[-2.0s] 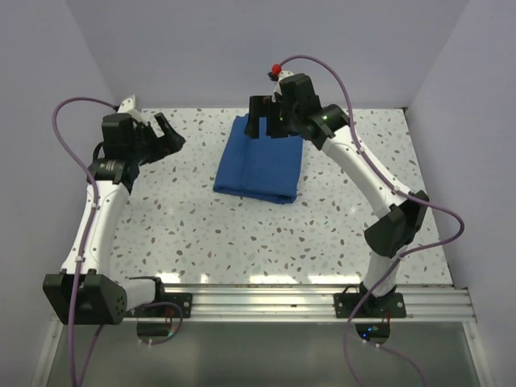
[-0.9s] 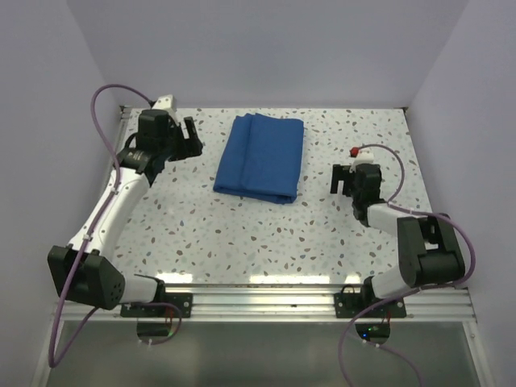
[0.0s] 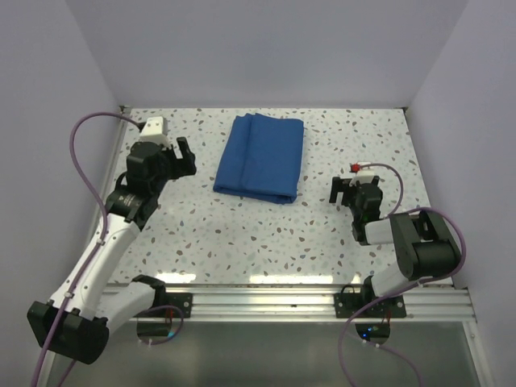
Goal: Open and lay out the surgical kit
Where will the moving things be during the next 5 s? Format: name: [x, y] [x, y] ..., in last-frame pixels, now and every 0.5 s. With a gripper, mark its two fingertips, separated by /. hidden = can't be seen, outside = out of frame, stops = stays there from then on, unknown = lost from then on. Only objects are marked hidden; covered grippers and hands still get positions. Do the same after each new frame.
robot's left gripper: [166, 158]/[193, 155] [173, 154]/[199, 150] [175, 149]/[200, 143] [194, 146]/[218, 141] [193, 144]/[220, 138] [170, 141]/[194, 128] [166, 128]/[192, 116] [170, 140]/[199, 132] [165, 153]/[195, 146] [163, 157]/[192, 149] [161, 164]/[190, 155]
robot's right gripper: [332, 185]/[358, 184] [332, 184]/[358, 183] [332, 184]/[358, 183] [332, 184]/[358, 183] [332, 184]/[358, 183] [332, 184]/[358, 183] [333, 184]/[358, 183] [333, 184]/[358, 183] [338, 181]/[364, 182] [289, 85]/[316, 93] [237, 162]/[263, 157]

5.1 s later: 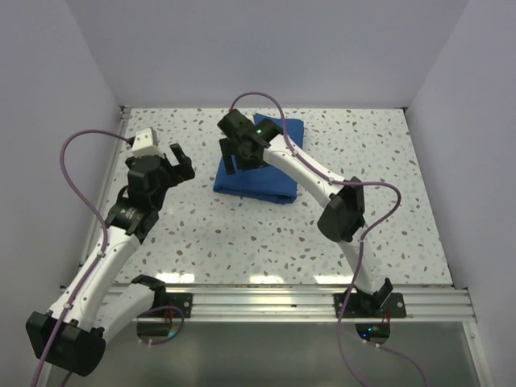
blue surgical drape: [260, 158] [260, 158] [260, 158] [263, 160] [271, 159] [309, 154] [333, 169] stops
robot's left gripper: [160, 167]/[189, 159] [161, 171]/[190, 163] [161, 173]/[190, 165] [163, 174]/[191, 167] [165, 177]/[193, 169] [173, 177]/[200, 170] [178, 178]/[205, 173] [246, 158]/[271, 166] [313, 171]/[336, 185] [307, 185]/[330, 197] [316, 188]/[317, 189]
robot's right gripper: [236, 171]/[261, 165] [239, 184]/[263, 177] [241, 175]/[254, 172] [261, 184]/[266, 183] [266, 166]/[266, 166] [385, 169]/[391, 172] [380, 178]/[404, 189] [389, 157]/[414, 174] [368, 184]/[393, 199] [366, 193]/[392, 207] [362, 195]/[388, 208]

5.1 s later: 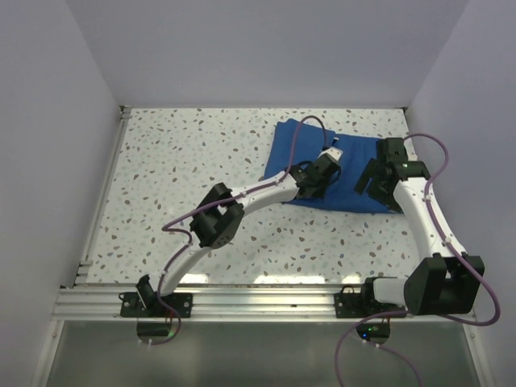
blue surgical drape: [333, 169] [331, 169] [293, 174] [277, 177] stops
steel instrument tray: hidden [309, 154] [288, 156] [280, 157] [280, 157] [280, 157] [280, 157] [280, 157] [280, 157] hidden [280, 157]
robot's left gripper: [315, 188]/[317, 189] [274, 145]/[276, 146] [180, 194]/[181, 194] [163, 176]/[187, 164] [228, 131]/[244, 128] [240, 131]/[251, 132] [239, 140]/[250, 141] [241, 144]/[250, 145] [247, 142]/[247, 142] [243, 130]/[244, 130] [255, 186]/[255, 186]
robot's right gripper: [362, 195]/[388, 208] [357, 197]/[382, 209] [341, 201]/[366, 209] [338, 198]/[364, 207] [335, 191]/[361, 199] [336, 192]/[362, 200] [338, 194]/[364, 202] [338, 200]/[364, 208] [338, 200]/[364, 208] [337, 200]/[363, 207] [336, 193]/[362, 201]

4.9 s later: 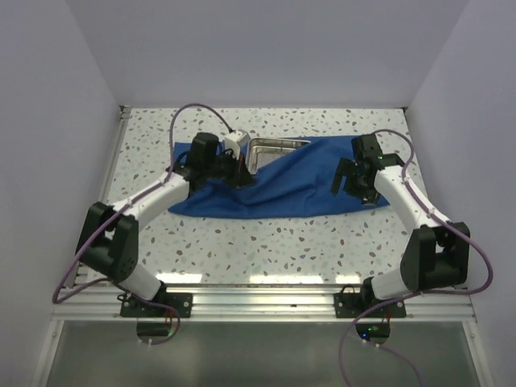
blue surgical drape: [277, 177] [268, 190] [263, 204] [263, 208] [263, 208] [263, 208] [263, 208] [264, 209] [270, 211] [276, 214] [276, 214]
robot's left gripper: [254, 181]/[255, 181] [248, 241]/[248, 242] [236, 296]/[255, 310] [239, 296]/[261, 310] [240, 295]/[262, 309] [240, 294]/[261, 307] [242, 292]/[262, 306] [257, 258]/[277, 272] [262, 251]/[281, 267] [291, 188]/[310, 205] [207, 159]/[231, 155]
robot's right gripper: [336, 194]/[361, 202] [339, 177]/[364, 188] [324, 168]/[348, 180] [291, 167]/[318, 170] [291, 172]/[317, 171] [301, 177]/[313, 175] [316, 177]/[316, 177] [362, 209]/[362, 209] [374, 237]/[378, 240] [397, 197]/[420, 225] [355, 174]/[380, 188]

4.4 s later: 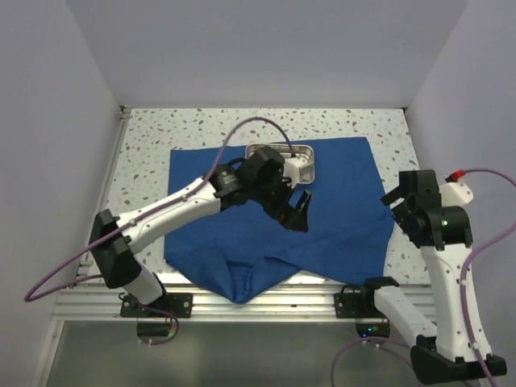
blue surgical drape: [276, 214] [276, 214] [276, 214] [276, 214] [276, 214] [276, 214] [276, 214] [275, 211] [273, 204] [269, 192] [266, 182]
steel instrument tray: [279, 163] [279, 163] [279, 163] [279, 163] [279, 163] [279, 163] [279, 163] [279, 161] [280, 159] [280, 149] [272, 139]
robot's left gripper: [288, 213]/[307, 229] [227, 157]/[252, 158] [176, 153]/[198, 144] [160, 163]/[181, 152] [161, 159]/[181, 150] [182, 156]/[192, 151] [192, 157]/[199, 154] [197, 158]/[197, 158] [196, 151]/[196, 151] [193, 126]/[193, 126] [181, 122]/[181, 122]
robot's right gripper: [393, 202]/[415, 230] [354, 183]/[380, 198] [369, 159]/[391, 172] [364, 150]/[385, 163] [357, 147]/[375, 161] [356, 144]/[370, 156] [368, 155]/[372, 159] [364, 158]/[364, 158] [354, 139]/[355, 139] [356, 130]/[356, 130] [356, 123]/[356, 123]

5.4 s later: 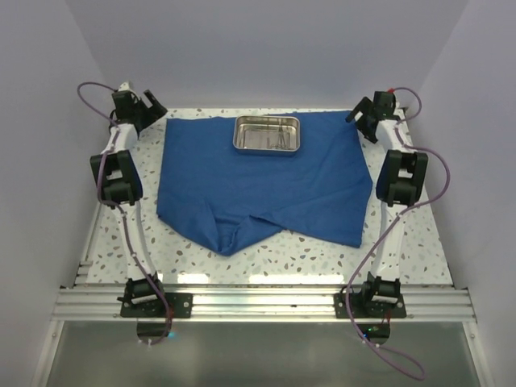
blue surgical drape: [264, 177] [264, 177] [264, 177] [264, 177] [264, 177] [264, 177] [262, 181] [260, 182] [260, 182] [261, 183] [264, 190]
robot's left gripper: [150, 122]/[167, 110] [150, 121]/[173, 111] [184, 200]/[211, 195] [191, 204]/[219, 202] [204, 206]/[207, 205] [199, 210]/[199, 210] [153, 254]/[184, 248] [170, 224]/[201, 216] [184, 213]/[213, 207] [183, 218]/[212, 214] [190, 212]/[218, 209]
robot's right gripper: [348, 122]/[365, 136] [357, 121]/[377, 138] [347, 190]/[369, 208] [340, 210]/[363, 226] [339, 212]/[363, 226] [338, 213]/[361, 227] [338, 214]/[362, 228] [347, 225]/[372, 241] [348, 238]/[363, 250] [358, 240]/[358, 240] [382, 245]/[382, 245]

